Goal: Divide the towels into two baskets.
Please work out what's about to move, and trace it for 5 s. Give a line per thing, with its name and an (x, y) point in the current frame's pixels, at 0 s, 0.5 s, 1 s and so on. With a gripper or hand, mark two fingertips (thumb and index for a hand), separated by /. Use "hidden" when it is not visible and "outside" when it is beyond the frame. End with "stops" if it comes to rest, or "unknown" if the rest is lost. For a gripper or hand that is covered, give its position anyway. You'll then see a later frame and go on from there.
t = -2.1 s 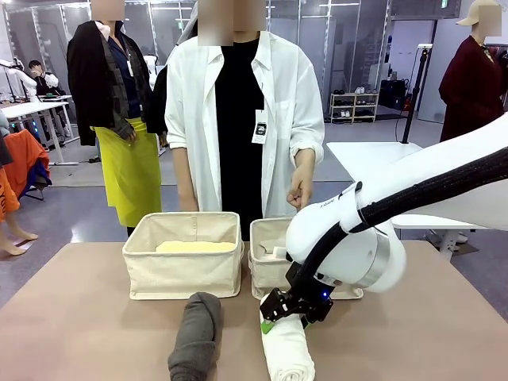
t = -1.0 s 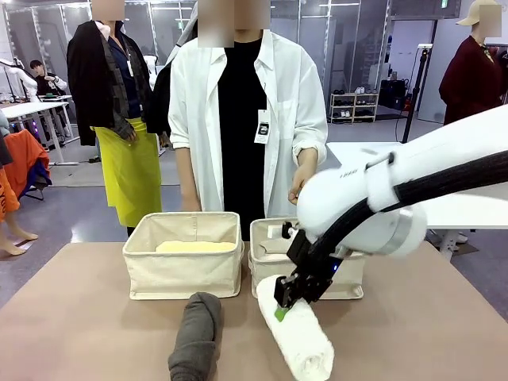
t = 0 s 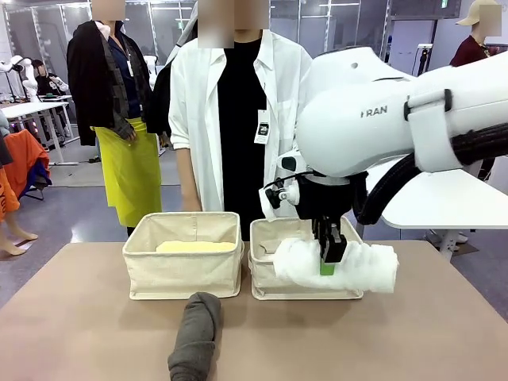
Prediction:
rolled white towel: (336, 265) (325, 252) (314, 240) (304, 231) (299, 238) (296, 242) (294, 245) stops
robot's right gripper: (321, 261)/(325, 273) (321, 265)/(325, 277) (305, 227)/(310, 238) (294, 226)/(300, 234) (287, 226)/(298, 243) (287, 223)/(299, 241) (288, 222)/(299, 241) (287, 222)/(299, 241) (287, 222)/(299, 241) (315, 204)/(323, 221) (364, 230)/(362, 236)

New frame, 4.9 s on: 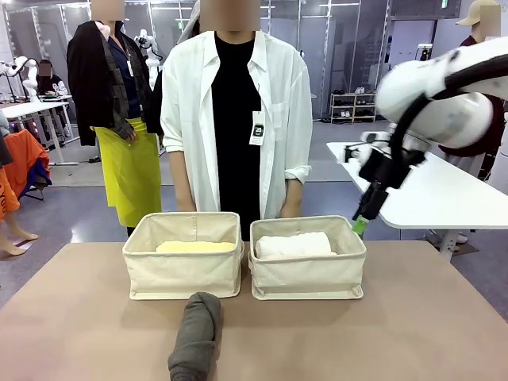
hand on the left: (195, 226)/(189, 238) (198, 226)/(192, 237) (203, 221)/(197, 234) (207, 213)/(199, 226) (210, 210)/(198, 226) (211, 206)/(198, 224) (208, 202)/(196, 221) (201, 199)/(190, 218) (193, 197)/(182, 218) (191, 198)/(180, 221) (190, 199)/(179, 221)
hand on the right: (279, 223)/(285, 235) (282, 223)/(288, 235) (286, 223)/(291, 235) (295, 222)/(300, 235) (307, 221)/(311, 234) (313, 219)/(317, 233) (309, 220)/(313, 234) (297, 221)/(302, 234) (287, 221)/(292, 234) stops
robot's left gripper: outside outside outside outside outside outside (58, 233)/(62, 252) (116, 273)/(100, 284) (159, 286)/(136, 293) (156, 287)/(133, 295) (194, 303)/(164, 313)
robot's right gripper: (356, 222)/(356, 231) (402, 261)/(404, 255) (502, 299)/outside (506, 307)/outside stops

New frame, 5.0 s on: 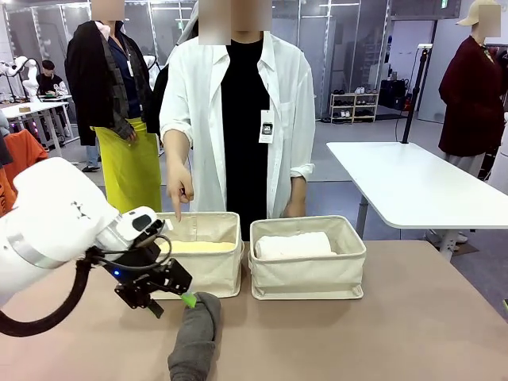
rolled dark gray towel: (195, 340) (196, 340) (197, 341) (202, 341) (187, 324) (167, 280) (163, 259) (167, 232) (174, 212) (192, 233) hidden
hand on the left: (190, 199)/(179, 221) (192, 200)/(180, 222) (193, 200)/(181, 223) (192, 200)/(180, 223) (192, 200)/(180, 223) (192, 200)/(180, 223) (192, 200)/(180, 223) (192, 198)/(180, 221) (194, 201)/(184, 221) (195, 216)/(187, 231) (190, 219)/(183, 232)
robot's left gripper: (194, 303)/(164, 313) (210, 311)/(176, 323) (215, 325)/(180, 336) (219, 331)/(200, 336) (215, 325)/(200, 329) (175, 272)/(160, 269) (179, 261)/(174, 251) (183, 240)/(179, 229) (181, 214)/(182, 204) (197, 240)/(199, 227) (194, 244)/(196, 226)

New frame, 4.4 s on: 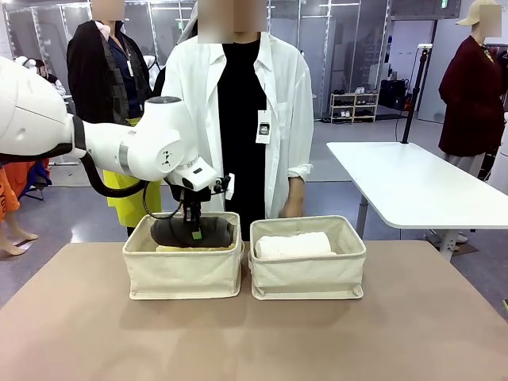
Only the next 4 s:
hand on the left: (196, 216)/(188, 230) (191, 219)/(184, 232) (186, 221)/(180, 233) (185, 223)/(178, 234) (188, 223)/(181, 235) (191, 224)/(185, 236) (194, 224)/(188, 237) stops
robot's left gripper: (198, 235)/(199, 226) (194, 244)/(196, 228) (190, 241)/(191, 218) (195, 244)/(195, 222) (192, 233)/(191, 217) (137, 217)/(137, 220) (44, 244)/(47, 258) outside outside

